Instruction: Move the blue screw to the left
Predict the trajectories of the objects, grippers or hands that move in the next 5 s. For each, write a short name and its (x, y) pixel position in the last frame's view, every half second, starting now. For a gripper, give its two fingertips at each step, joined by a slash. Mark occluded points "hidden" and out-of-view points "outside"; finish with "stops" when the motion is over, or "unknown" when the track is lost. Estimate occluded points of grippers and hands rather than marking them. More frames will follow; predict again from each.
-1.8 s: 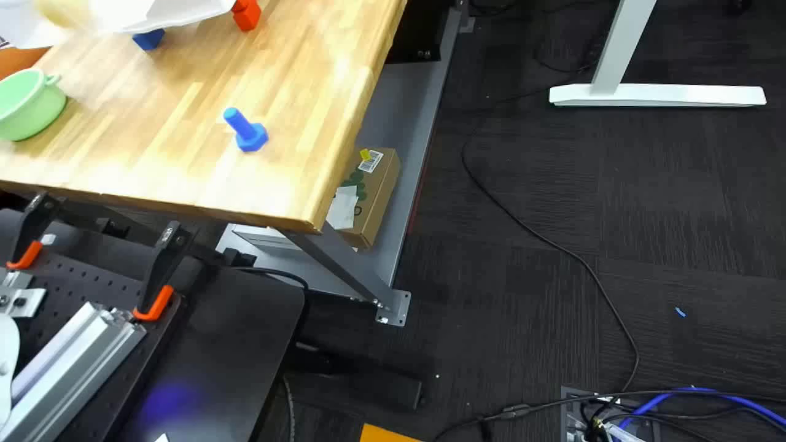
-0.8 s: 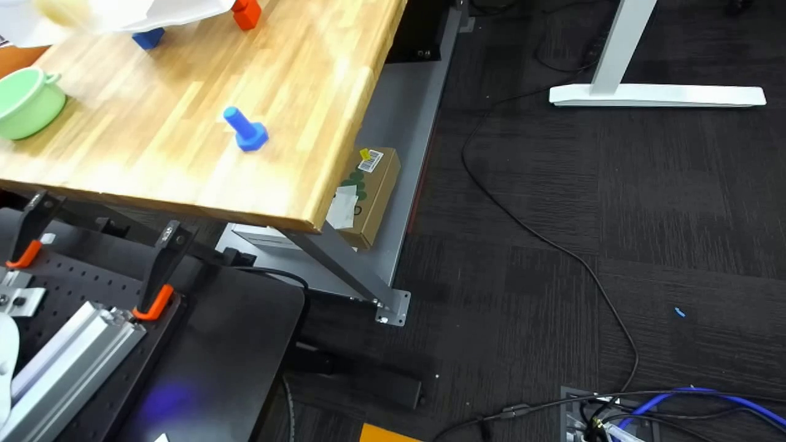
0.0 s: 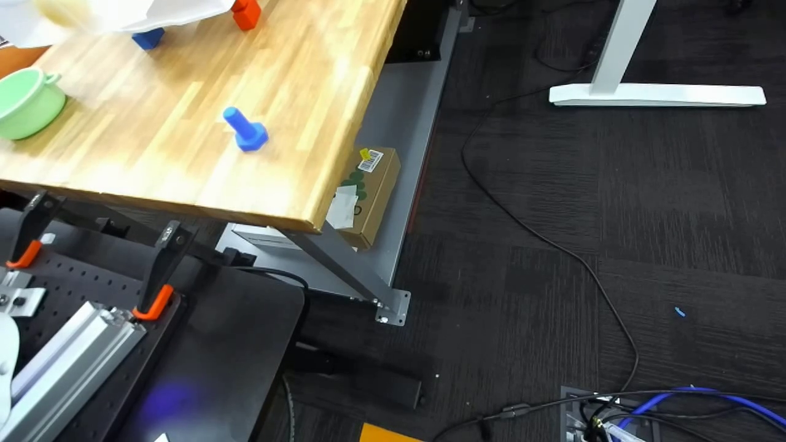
black two-finger gripper: outside outside outside outside outside outside outside (213, 94)/(268, 102) (213, 107)/(268, 115) stops

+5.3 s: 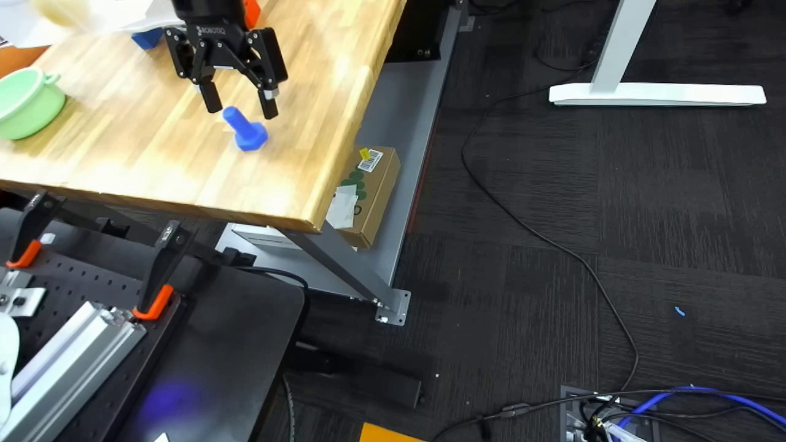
blue screw: (247, 130) (247, 130) (247, 130) (246, 128) (243, 109) (239, 90) (221, 101) (196, 115) (187, 122) (179, 127) (168, 134)
black two-finger gripper: (216, 110)/(270, 117) (214, 119)/(265, 126) (222, 135)/(258, 141) (231, 138)/(248, 141) (227, 120)/(244, 123) (222, 102)/(240, 104) (205, 114)/(224, 117) (181, 127)/(199, 128) (172, 135)/(190, 134) (166, 142)/(184, 140) (156, 151)/(174, 147)

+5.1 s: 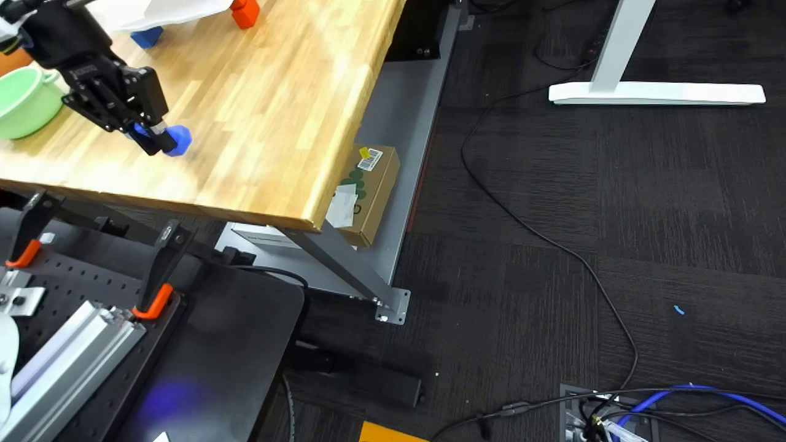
black two-finger gripper: (154, 153)/(171, 149) (151, 152)/(170, 147) (152, 154)/(169, 149) (153, 155)/(169, 151) (154, 157)/(169, 152) (148, 158)/(174, 149) (140, 158)/(177, 145) (136, 159)/(175, 144) (123, 160)/(169, 140) (109, 171)/(152, 146) (103, 184)/(145, 157)

